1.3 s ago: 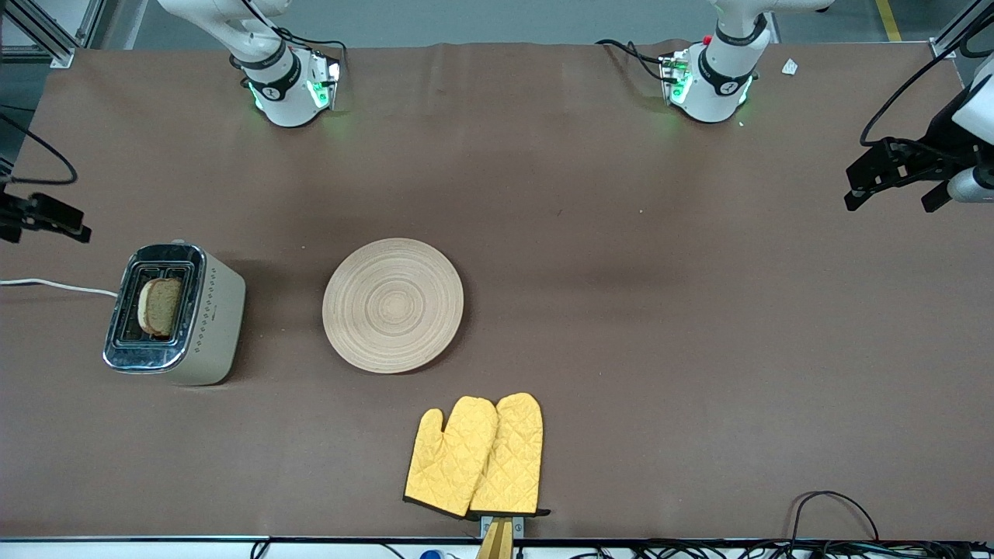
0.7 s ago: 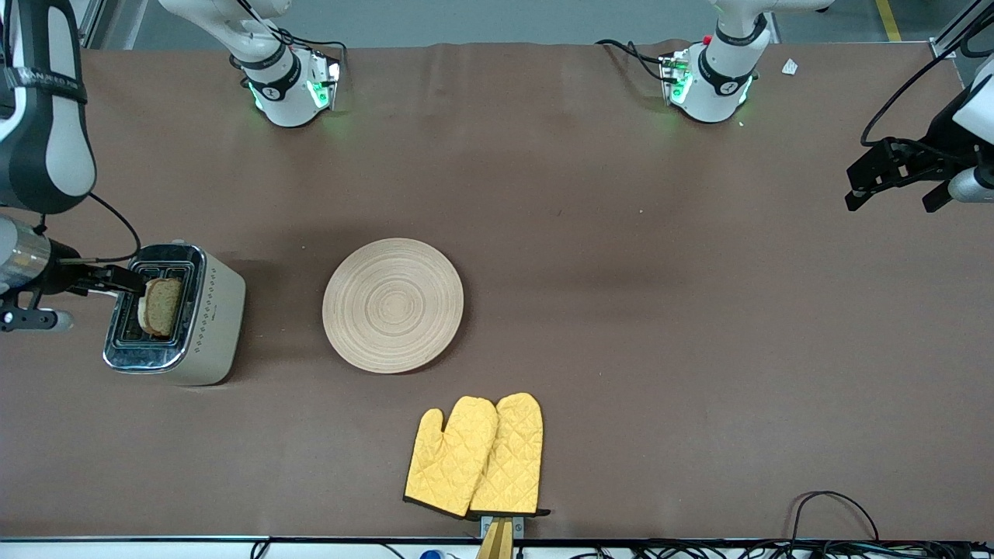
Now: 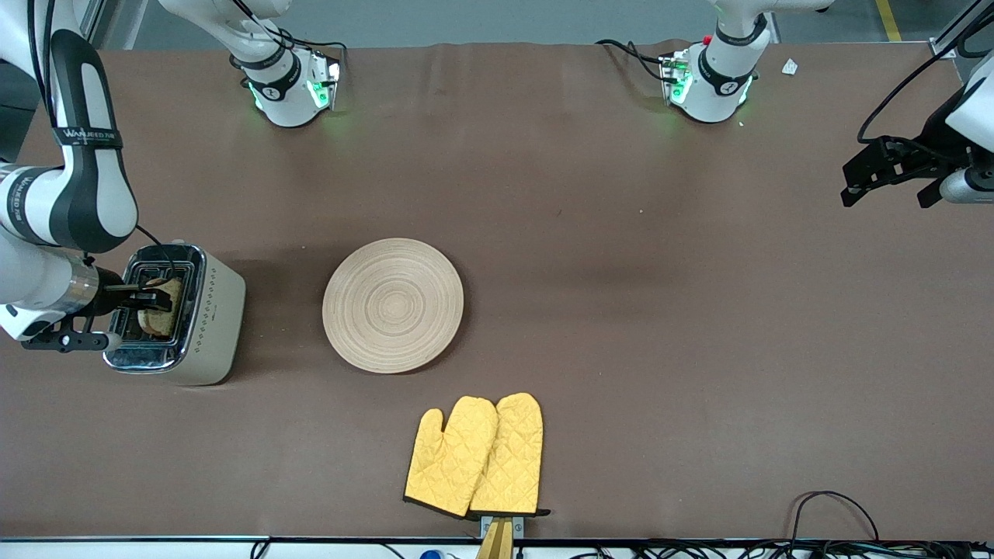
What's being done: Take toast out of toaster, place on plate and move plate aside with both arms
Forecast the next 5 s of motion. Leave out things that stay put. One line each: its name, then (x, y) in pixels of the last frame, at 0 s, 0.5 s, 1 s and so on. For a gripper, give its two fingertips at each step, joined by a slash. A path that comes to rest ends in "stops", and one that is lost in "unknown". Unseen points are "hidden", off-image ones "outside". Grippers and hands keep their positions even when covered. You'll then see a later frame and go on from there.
slice of toast: (163, 307) (161, 299) (226, 303) (322, 312) (381, 308) (370, 315) stops
robot's left gripper: (847, 201)/(917, 202) (845, 200)/(915, 202) (846, 201)/(915, 202) (846, 201)/(915, 203) (844, 202)/(914, 204) (837, 208)/(906, 210) (779, 208)/(836, 212) (622, 250)/(664, 257) (492, 298)/(526, 300) (449, 306)/(476, 306) (441, 301)/(452, 302)
robot's right gripper: (139, 306)/(167, 306) (127, 303)/(133, 303) (184, 299)/(188, 298) (359, 295)/(363, 295) (379, 304)/(383, 303) (328, 314)/(346, 313) (285, 305)/(323, 302) (107, 259)/(157, 257) (24, 233)/(89, 231) (35, 239)/(100, 236) (28, 239)/(92, 236)

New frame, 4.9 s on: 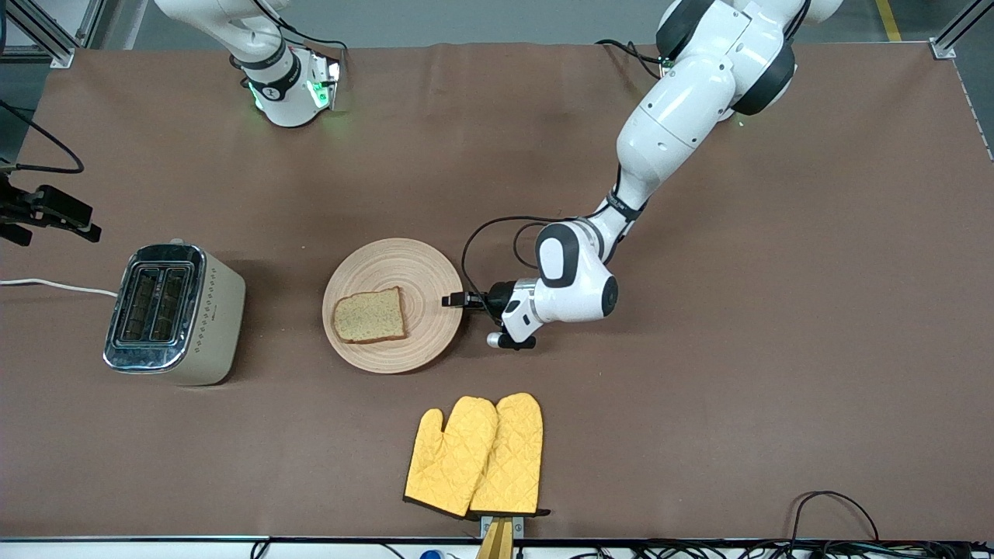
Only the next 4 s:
slice of toast: (370, 315) (397, 329) (495, 343) (638, 333) (687, 333) stops
round wooden plate: (393, 306) (421, 318) (523, 333) (667, 327) (713, 325) stops
robot's left gripper: (440, 301)/(457, 303) (446, 309)/(448, 310) (601, 344)/(604, 345) (728, 335)/(728, 336) (775, 329)/(775, 331) (785, 333)/(786, 338) (804, 348)/(838, 368) (843, 291)/(909, 306) (857, 257)/(922, 263)

